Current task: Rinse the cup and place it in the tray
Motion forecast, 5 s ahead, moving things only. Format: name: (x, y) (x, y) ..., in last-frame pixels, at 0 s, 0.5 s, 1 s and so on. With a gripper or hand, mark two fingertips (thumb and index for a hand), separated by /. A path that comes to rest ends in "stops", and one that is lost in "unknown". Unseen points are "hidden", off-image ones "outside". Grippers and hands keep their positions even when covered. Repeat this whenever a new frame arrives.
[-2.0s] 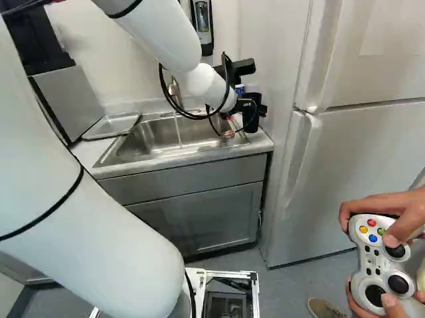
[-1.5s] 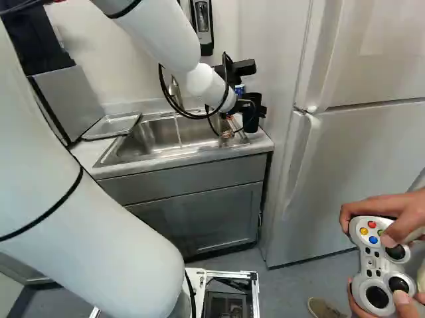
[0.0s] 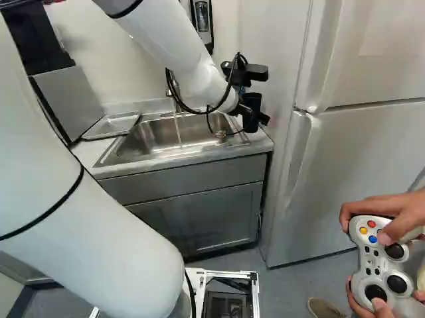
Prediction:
black cup: (251, 113) (251, 113) (251, 113) (251, 113) (251, 113) (251, 113) (251, 113) (251, 113) (250, 108) (246, 99) (234, 94)
robot gripper: (242, 106)/(268, 120) (240, 105)/(269, 115) (238, 105)/(267, 114) (238, 105)/(266, 113) (238, 105)/(266, 113) (239, 105)/(268, 113) (242, 107)/(264, 113) (243, 108)/(262, 113) (242, 104)/(261, 109) (238, 97)/(257, 101) (225, 93)/(245, 96)
hand on the left: (381, 239)/(345, 231) (384, 241)/(347, 233) (382, 240)/(347, 234) (380, 236)/(348, 234) (381, 236)/(349, 235) (382, 237)/(350, 236) (380, 238)/(351, 239) (379, 240)/(352, 238) (382, 242)/(351, 236) (385, 244)/(349, 238) (386, 244)/(341, 245)
hand on the right: (377, 301)/(349, 278) (387, 297)/(351, 280) (382, 302)/(351, 280) (381, 304)/(352, 281) (391, 297)/(353, 282) (395, 298)/(354, 283) (395, 302)/(354, 284) (404, 294)/(355, 284) (414, 295)/(355, 287) (420, 301)/(355, 292) (404, 300)/(339, 289)

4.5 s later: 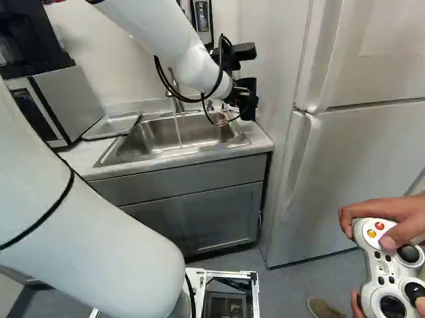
black cup: (246, 99) (234, 94) (220, 95) (211, 102) (202, 108) (196, 113) (192, 117) (187, 120) (181, 123) (178, 123) (177, 123)
robot gripper: (238, 97)/(257, 101) (225, 93)/(245, 96) (211, 94)/(231, 97) (202, 100)/(222, 102) (192, 106)/(212, 107) (187, 111)/(207, 111) (183, 115)/(202, 115) (177, 117)/(196, 117) (172, 120)/(190, 119) (169, 120)/(188, 119) (168, 120)/(187, 119)
hand on the left: (385, 244)/(349, 238) (386, 244)/(341, 245) (394, 255)/(344, 247) (394, 253)/(346, 247) (393, 251)/(348, 246) (393, 254)/(348, 248) (393, 259)/(349, 251) (394, 262)/(348, 251) (393, 265)/(346, 250) (390, 266)/(344, 251) (391, 267)/(343, 251)
hand on the right: (420, 301)/(355, 292) (404, 300)/(339, 289) (405, 303)/(338, 291) (408, 300)/(346, 288) (411, 297)/(354, 286) (410, 299)/(354, 289) (408, 302)/(351, 293) (406, 304)/(351, 294) stops

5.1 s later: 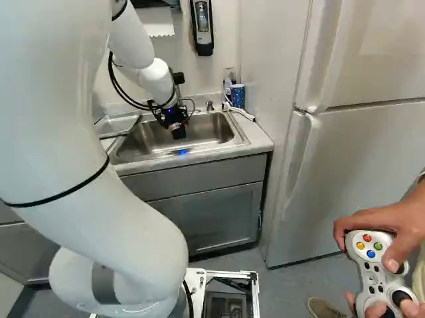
black cup: (177, 123) (175, 124) (175, 125) (175, 125) (175, 125) (175, 125) (175, 125) (175, 125) (175, 125) (172, 125) (167, 126)
robot gripper: (168, 121)/(187, 119) (167, 122)/(185, 119) (166, 123)/(185, 120) (166, 123)/(185, 121) (166, 123)/(185, 121) (166, 123)/(185, 121) (166, 123)/(185, 121) (166, 123)/(185, 121) (166, 123)/(185, 121) (163, 124)/(182, 122) (158, 125)/(177, 122)
hand on the left: (391, 267)/(343, 250) (392, 267)/(344, 251) (391, 265)/(344, 251) (389, 261)/(344, 249) (388, 258)/(346, 250) (386, 256)/(351, 251) (380, 230)/(354, 234) (376, 209)/(353, 215) (370, 199)/(347, 209) (366, 197)/(344, 206) (364, 200)/(342, 207)
hand on the right: (404, 303)/(349, 293) (407, 305)/(350, 294) (408, 306)/(350, 294) (408, 304)/(349, 292) (407, 302)/(351, 293) (406, 292)/(359, 293) (399, 256)/(365, 272) (392, 230)/(363, 248) (385, 219)/(355, 240) (382, 217)/(351, 238) (381, 221)/(349, 240)

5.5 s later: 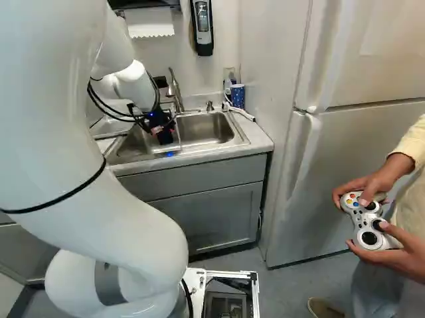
black cup: (162, 127) (151, 127) (145, 117) (143, 106) (137, 98) (132, 92) (131, 90) stops
robot gripper: (153, 126)/(173, 123) (142, 126)/(162, 123) (136, 116)/(155, 112) (134, 104)/(153, 101) (128, 97)/(148, 93) (123, 91)/(143, 87) (121, 89)/(142, 86) (120, 86)/(141, 87) (121, 84)/(141, 89) (124, 82)/(141, 93) (127, 80)/(139, 96)
hand on the left: (363, 203)/(339, 208) (357, 205)/(337, 209) (354, 200)/(334, 204) (355, 198)/(332, 203) (352, 197)/(331, 202) (350, 195)/(330, 202) (348, 193)/(331, 203) (352, 194)/(336, 204) (356, 194)/(343, 205) (362, 195)/(348, 205) (364, 196)/(351, 205)
hand on the right: (381, 225)/(348, 242) (378, 226)/(349, 238) (369, 220)/(346, 229) (367, 218)/(345, 225) (364, 218)/(344, 223) (362, 217)/(345, 223) (360, 215)/(346, 224) (366, 216)/(351, 224) (371, 214)/(357, 225) (376, 214)/(362, 225) (378, 215)/(364, 225)

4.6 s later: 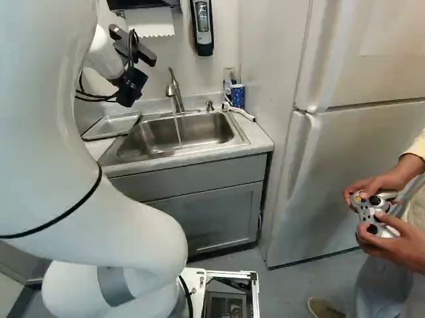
robot gripper: (124, 81)/(141, 93) (127, 80)/(138, 96) (131, 78)/(136, 98) (134, 78)/(133, 99) (137, 78)/(131, 98) (139, 79)/(129, 98) (139, 79)/(130, 98) (136, 78)/(132, 98) (132, 79)/(135, 97) (129, 80)/(137, 97) (126, 81)/(139, 95)
hand on the left: (363, 195)/(349, 205) (363, 195)/(351, 205) (358, 191)/(347, 201) (358, 192)/(349, 202) (358, 192)/(349, 203) (357, 192)/(348, 202) (355, 192)/(346, 203) (355, 196)/(346, 206) (357, 205)/(349, 211) (359, 214)/(352, 217) (361, 220)/(354, 221)
hand on the right: (377, 214)/(363, 225) (377, 214)/(363, 224) (371, 209)/(359, 219) (373, 210)/(360, 220) (374, 211)/(361, 220) (371, 218)/(355, 226) (366, 230)/(345, 232) (367, 235)/(346, 233) (370, 242)/(351, 240) (372, 249)/(355, 247) (373, 254)/(358, 252)

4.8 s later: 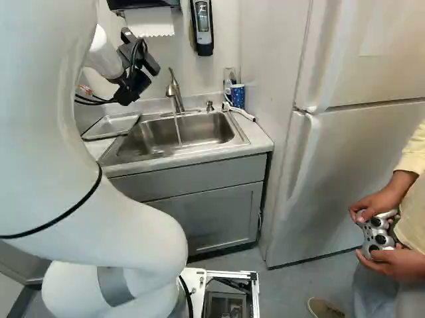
black cup: (133, 87) (132, 87) (131, 87) (130, 87) (130, 88) (129, 89) (122, 91) (115, 93) (108, 94) (110, 99) (112, 105)
robot gripper: (127, 80)/(139, 96) (124, 81)/(140, 94) (122, 83)/(141, 91) (121, 85)/(141, 87) (120, 87)/(141, 85) (120, 89)/(139, 84) (112, 90)/(132, 86) (105, 92)/(125, 88) (98, 93)/(118, 89) (101, 97)/(120, 94) (102, 104)/(122, 101)
hand on the left: (361, 219)/(354, 221) (361, 220)/(354, 221) (361, 221)/(355, 222) (362, 222)/(355, 222) (360, 220)/(353, 221) (359, 215)/(349, 218) (359, 217)/(350, 220) (360, 219)/(350, 221) (361, 221)/(351, 223) (357, 216)/(351, 223) (359, 211)/(351, 222)
hand on the right: (373, 254)/(357, 252) (374, 254)/(358, 252) (374, 255)/(359, 253) (375, 256)/(360, 254) (373, 250)/(354, 249) (370, 235)/(344, 240) (370, 237)/(345, 243) (370, 239)/(346, 247) (371, 242)/(347, 250) stops

